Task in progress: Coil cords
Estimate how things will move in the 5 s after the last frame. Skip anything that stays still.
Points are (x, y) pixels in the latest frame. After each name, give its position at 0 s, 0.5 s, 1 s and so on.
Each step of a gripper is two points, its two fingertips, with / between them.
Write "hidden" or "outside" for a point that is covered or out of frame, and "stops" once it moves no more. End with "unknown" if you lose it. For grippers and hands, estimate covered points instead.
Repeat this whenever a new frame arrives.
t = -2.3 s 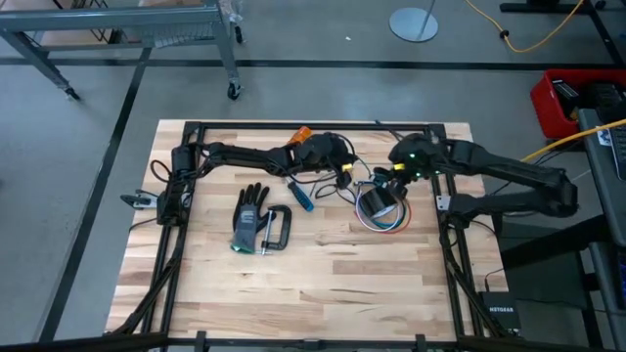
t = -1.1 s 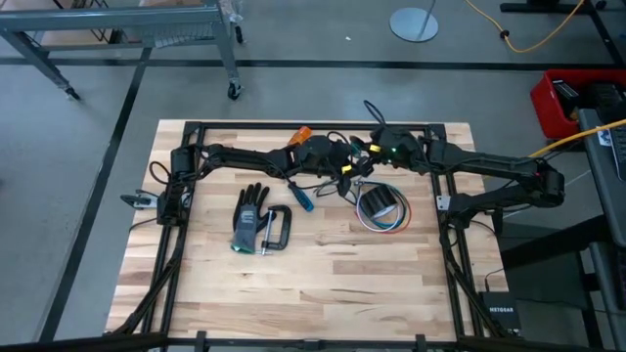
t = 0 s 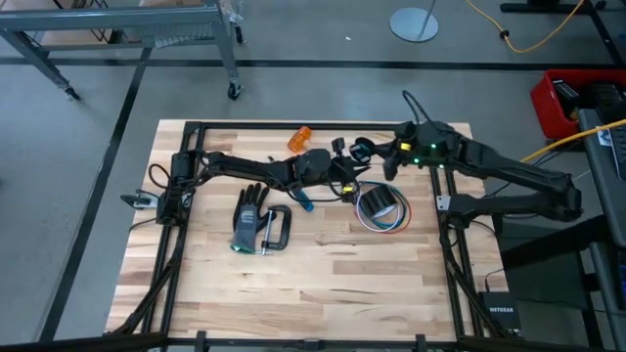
black spool of green wire: (362, 151) (371, 151) (371, 151) (371, 150) (371, 149) (371, 147) (374, 143) (374, 139) (369, 137) (367, 137) (382, 154)
robot's left gripper: (369, 166)/(370, 167) (374, 170)/(374, 171) (374, 171)/(375, 172) (375, 170)/(375, 172) (372, 171)/(373, 176) (373, 171)/(375, 180) (373, 175)/(375, 183) (374, 177)/(376, 185) (375, 180)/(376, 189) (375, 185)/(375, 186) (360, 184)/(360, 184)
robot's right gripper: (371, 149)/(371, 149) (381, 147)/(381, 147) (380, 148)/(380, 148) (380, 148)/(380, 147) (380, 147)/(380, 147) (380, 146)/(380, 146) (383, 141)/(383, 141) (384, 137)/(384, 137) (377, 135)/(377, 135) (376, 134)/(376, 134) (392, 151)/(392, 151)

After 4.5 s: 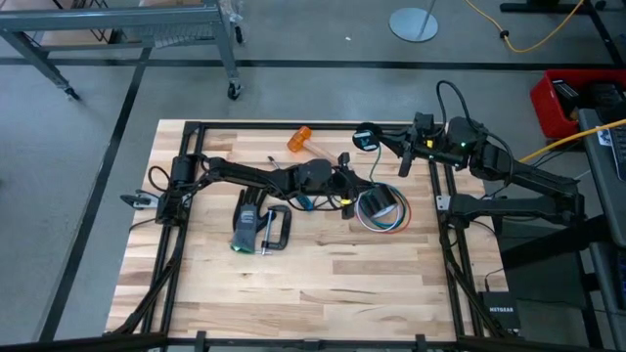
black spool of green wire: (367, 137) (383, 155) (388, 175) (379, 180) (373, 178) (368, 175) (370, 162) (364, 156) (367, 154) stops
robot's left gripper: (375, 185)/(375, 186) (359, 183)/(359, 184) (352, 171)/(352, 171) (358, 166)/(358, 166) (349, 170)/(349, 170) (331, 176)/(331, 176) (346, 157)/(346, 157) (358, 158)/(358, 158) (358, 162)/(358, 162) (364, 165)/(364, 165) (366, 163)/(366, 165)
robot's right gripper: (376, 134)/(376, 134) (393, 152)/(393, 152) (397, 174)/(397, 174) (384, 177)/(384, 177) (379, 174)/(379, 174) (375, 171)/(375, 171) (376, 159)/(376, 159) (370, 152)/(370, 152) (374, 152)/(374, 152) (360, 147)/(360, 147) (359, 146)/(359, 146)

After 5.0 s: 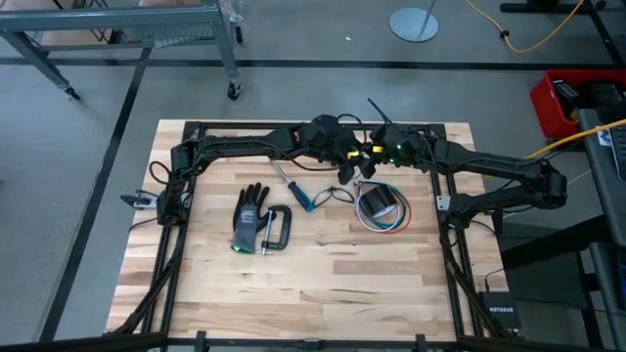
black spool of green wire: (364, 150) (361, 141) (372, 127) (386, 114) (389, 108) (367, 110) (357, 114) (353, 116) (354, 115) (369, 117) (387, 135)
robot's left gripper: (366, 163)/(366, 165) (367, 162)/(369, 170) (369, 169)/(370, 177) (382, 154)/(384, 162) (385, 147)/(386, 155) (388, 155)/(388, 164) (387, 154)/(388, 163) (386, 153)/(387, 162) (389, 159)/(389, 160) (390, 161)/(390, 161) (389, 155)/(389, 155)
robot's right gripper: (359, 146)/(359, 146) (363, 142)/(363, 142) (378, 128)/(378, 128) (398, 109)/(398, 108) (400, 108)/(400, 108) (377, 108)/(377, 108) (367, 111)/(367, 111) (361, 114)/(361, 114) (363, 112)/(363, 112) (377, 115)/(377, 115) (398, 134)/(398, 134)

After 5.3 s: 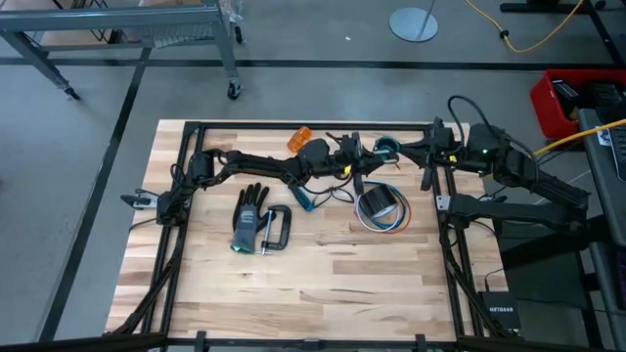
black spool of green wire: (386, 150) (394, 148) (401, 145) (405, 143) (396, 138) (387, 136) (386, 136) (400, 142) (398, 145) (384, 144) (370, 143)
robot's left gripper: (390, 157)/(390, 157) (387, 166)/(387, 166) (389, 171)/(389, 171) (391, 180)/(391, 188) (393, 180)/(392, 191) (393, 180)/(393, 191) (392, 186)/(392, 190) (388, 180)/(388, 180) (389, 171)/(389, 171) (392, 180)/(392, 180) (392, 180)/(392, 180)
robot's right gripper: (395, 147)/(395, 147) (406, 149)/(406, 149) (412, 147)/(412, 147) (413, 139)/(413, 139) (415, 132)/(415, 132) (393, 133)/(393, 133) (393, 132)/(394, 132) (407, 140)/(408, 140) (412, 142)/(412, 142) (389, 137)/(389, 137) (370, 143)/(370, 143)

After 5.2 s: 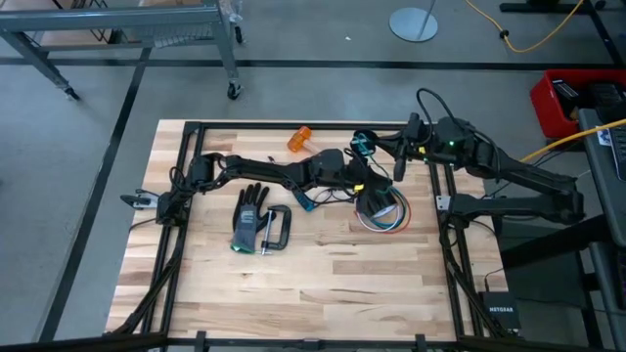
black spool of green wire: (364, 143) (374, 145) (376, 149) (373, 151) (369, 149) (366, 148) (372, 142) (378, 136) (400, 144) (412, 152) (406, 157)
robot's left gripper: (392, 180)/(392, 180) (392, 176)/(392, 176) (390, 168)/(390, 168) (389, 169)/(389, 169) (387, 171)/(387, 171) (387, 171)/(387, 171) (386, 165)/(386, 165) (384, 164)/(384, 164) (381, 162)/(381, 162) (378, 161)/(378, 161) (375, 149)/(375, 149)
robot's right gripper: (371, 143)/(371, 143) (387, 138)/(387, 138) (385, 150)/(385, 150) (382, 151)/(382, 151) (376, 152)/(376, 152) (375, 145)/(375, 145) (375, 140)/(375, 140) (388, 134)/(388, 134) (411, 146)/(411, 146) (423, 155)/(423, 155) (421, 167)/(421, 167)

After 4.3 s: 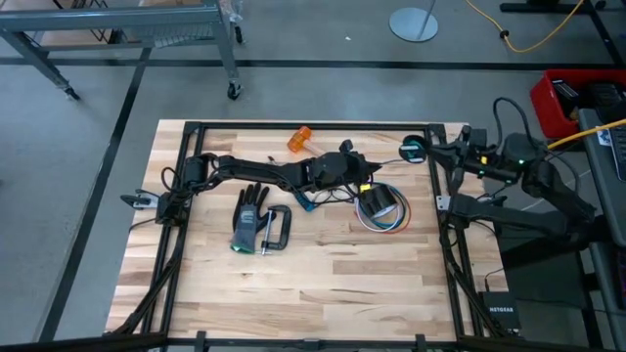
black spool of green wire: (414, 150) (408, 155) (403, 160) (397, 165) (390, 165) (384, 154) (371, 140) (376, 133) (378, 128) (370, 128) (368, 129)
robot's left gripper: (380, 164)/(380, 164) (376, 155)/(376, 155) (379, 143)/(379, 143) (375, 148)/(375, 148) (371, 148)/(371, 148) (375, 157)/(375, 157) (376, 159)/(376, 159) (376, 160)/(377, 162) (378, 165)/(378, 165) (384, 159)/(384, 159) (380, 159)/(380, 159)
robot's right gripper: (422, 149)/(422, 149) (421, 164)/(421, 164) (417, 167)/(417, 167) (406, 162)/(406, 162) (398, 163)/(398, 163) (393, 153)/(393, 153) (378, 137)/(378, 137) (382, 132)/(382, 132) (391, 127)/(391, 127) (384, 123)/(384, 123) (376, 127)/(376, 127)

